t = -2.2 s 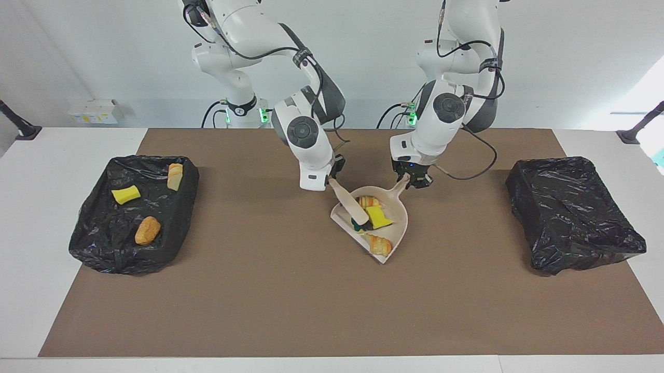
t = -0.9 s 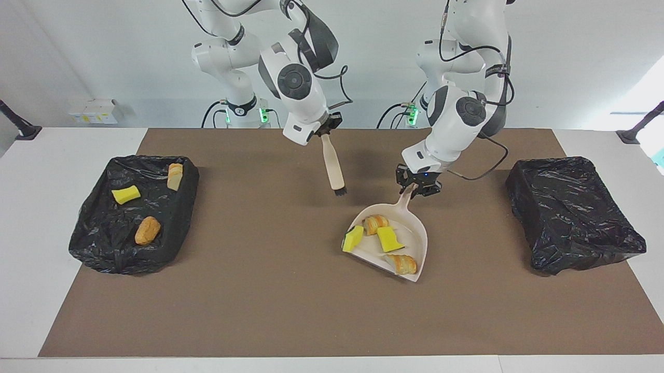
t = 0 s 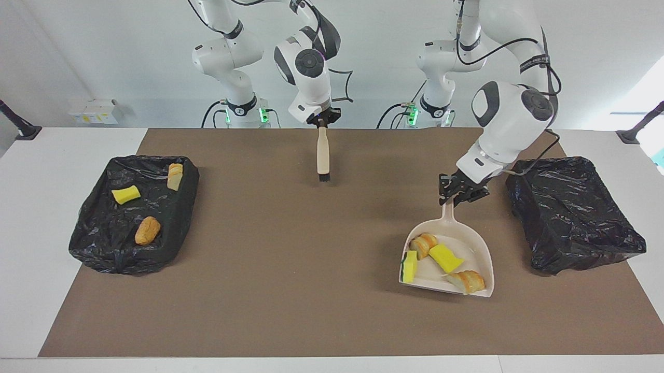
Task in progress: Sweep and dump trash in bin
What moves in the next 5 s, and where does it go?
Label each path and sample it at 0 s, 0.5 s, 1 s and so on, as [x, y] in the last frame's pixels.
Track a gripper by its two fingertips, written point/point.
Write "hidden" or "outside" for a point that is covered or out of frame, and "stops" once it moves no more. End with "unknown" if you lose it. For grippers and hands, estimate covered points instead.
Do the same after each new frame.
beige dustpan: [447, 253] [477, 246] [541, 223] [594, 189] [613, 179] [616, 179] [612, 176] [615, 175] [607, 177] [579, 185] [519, 201]
yellow and green sponge piece: [409, 266] [438, 262] [503, 244] [553, 199] [565, 184] [561, 181] [542, 181] [537, 182] [537, 183] [537, 183] hidden
yellow sponge piece: [446, 258] [474, 253] [536, 231] [588, 194] [607, 183] [600, 186] [574, 191] [569, 197] [573, 198] hidden hidden
rounded croissant piece: [423, 245] [450, 239] [510, 220] [563, 182] [583, 172] [586, 171] [569, 173] [561, 178] [551, 173] [546, 170] hidden
tapered croissant piece: [467, 281] [497, 275] [561, 253] [607, 217] [616, 211] [590, 231] [587, 238] stops
robot's left gripper: [444, 203]/[453, 205] [469, 196]/[479, 197] [529, 173]/[539, 174] [593, 136]/[603, 139] [630, 134]/[643, 137] [641, 133]/[653, 137] [649, 129]/[661, 135] outside outside [615, 132]/[628, 138] [525, 147]/[537, 149]
robot's right gripper: [319, 127]/[326, 126] [332, 134]/[338, 134] [321, 130]/[341, 131] [308, 128]/[335, 127] [278, 137]/[309, 132] [223, 151]/[257, 144] [207, 149]/[243, 143] [193, 144]/[232, 142] [155, 143]/[194, 145] [148, 135]/[187, 138] [152, 135]/[189, 137]

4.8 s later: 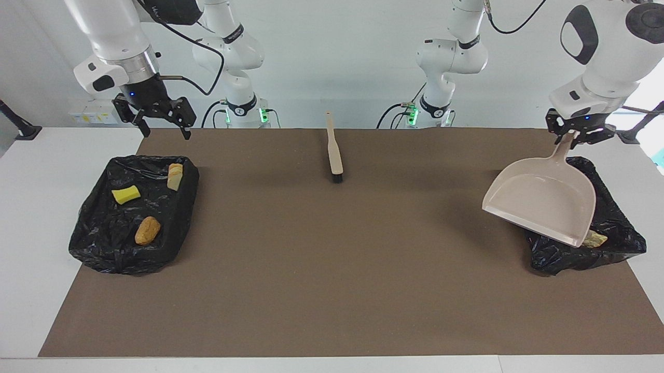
beige dustpan: [542, 196] [474, 213] [408, 230] [359, 236] [339, 231] [332, 232] stops
robot's left gripper: [557, 142]/[570, 146] [463, 158]/[474, 159] [392, 185]/[402, 185] [347, 193]/[356, 194] [332, 191]/[342, 192] [326, 196]/[336, 197] [343, 195]/[371, 194] [408, 183]/[438, 181] [471, 159]/[502, 159] [490, 134]/[522, 134] [495, 115]/[529, 115]

